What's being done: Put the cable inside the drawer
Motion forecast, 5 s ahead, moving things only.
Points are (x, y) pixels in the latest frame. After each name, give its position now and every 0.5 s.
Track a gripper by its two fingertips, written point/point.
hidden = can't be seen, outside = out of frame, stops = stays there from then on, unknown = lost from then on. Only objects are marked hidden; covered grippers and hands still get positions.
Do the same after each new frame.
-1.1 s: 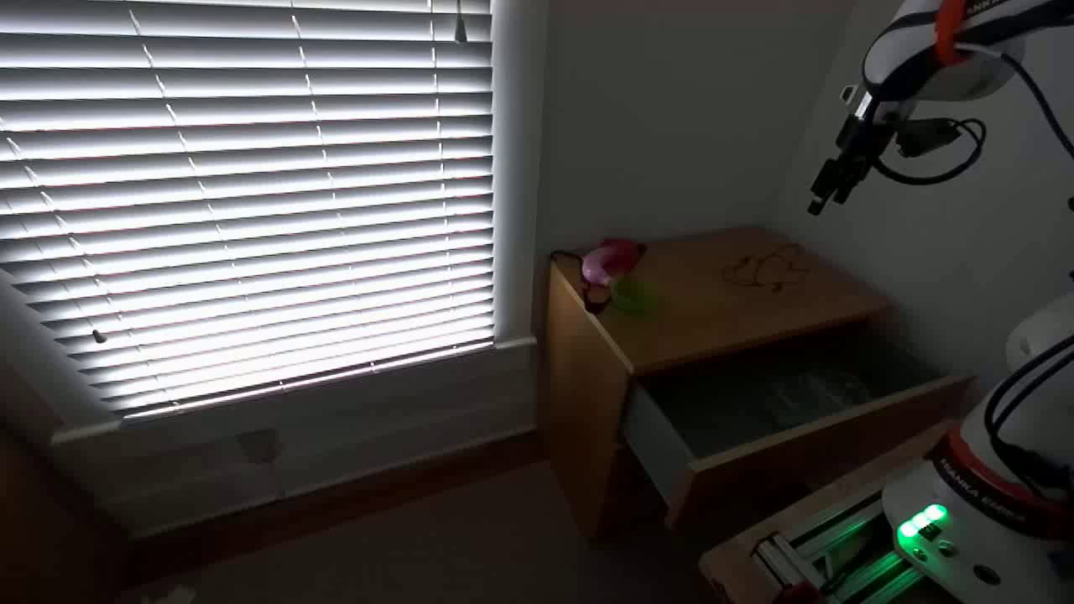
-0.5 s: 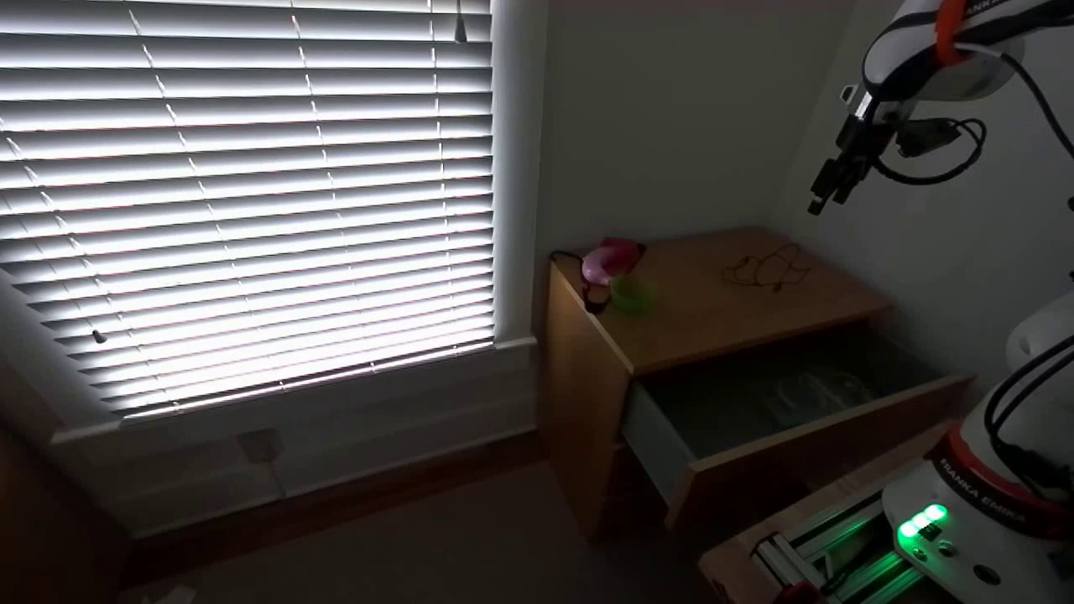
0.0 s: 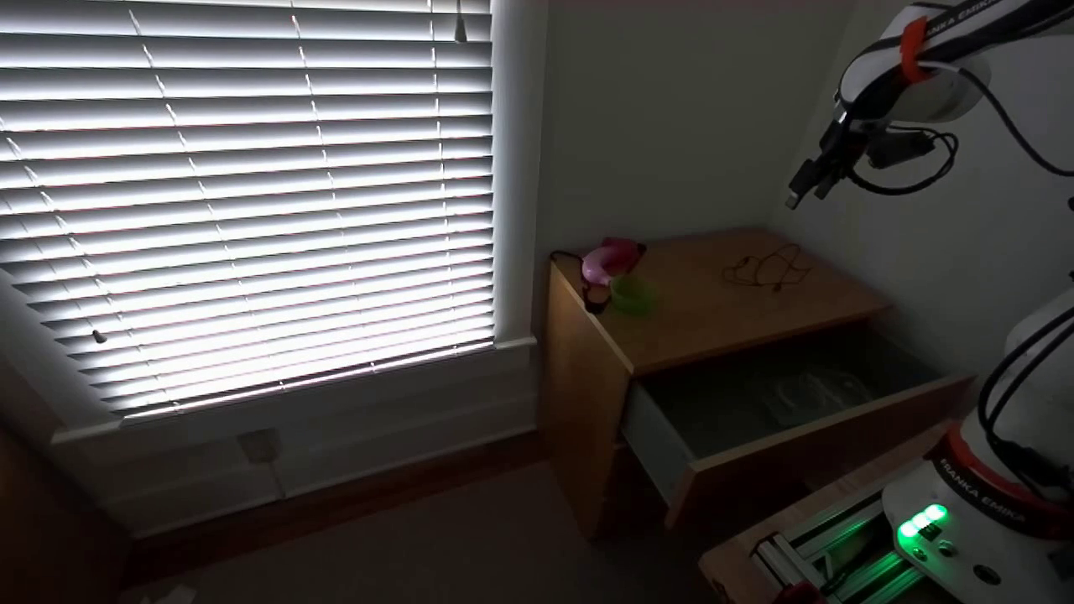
thin black cable: (767, 268) (767, 268) (767, 268) (767, 268) (767, 268) (767, 268) (767, 269) (769, 270) (782, 275) (827, 298) (873, 317)
black robot gripper: (790, 206)/(821, 196) (773, 226)/(804, 219) (758, 245)/(782, 235) (745, 259)/(766, 248) (741, 270)/(760, 262) (737, 281)/(753, 276) (737, 288)/(744, 285) (741, 287)/(748, 284) (760, 292)/(767, 290) (806, 290)/(812, 289) (851, 302)/(858, 303)

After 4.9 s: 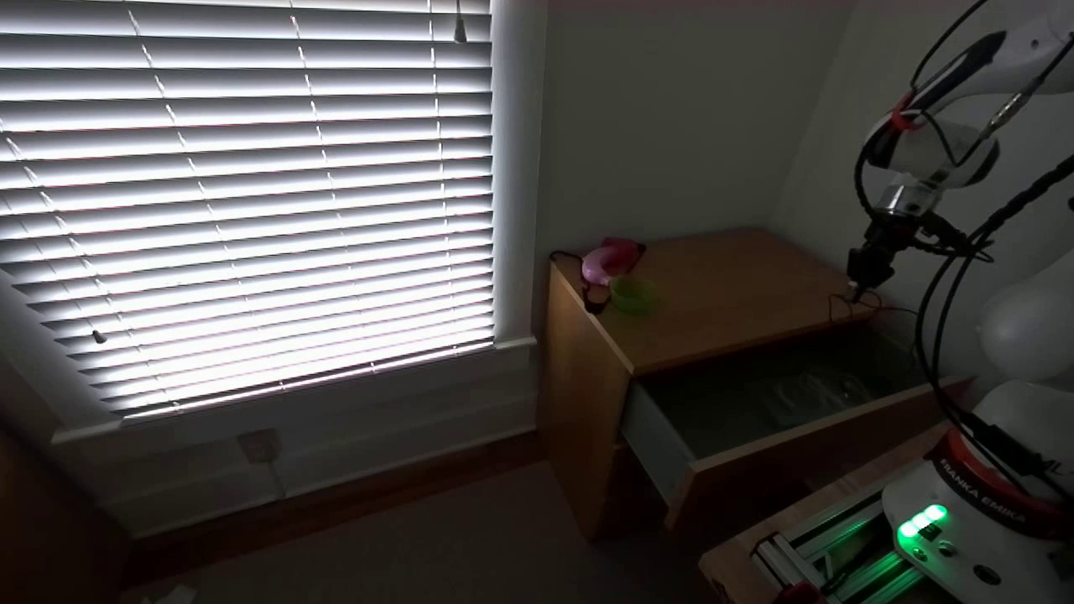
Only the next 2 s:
thin black cable: (869, 312) (882, 331) (850, 358) (815, 386) (808, 393)
black robot gripper: (849, 302)/(856, 302) (857, 304)/(864, 305) (847, 312)/(865, 312) (835, 320)/(866, 320) (827, 290)/(862, 290)

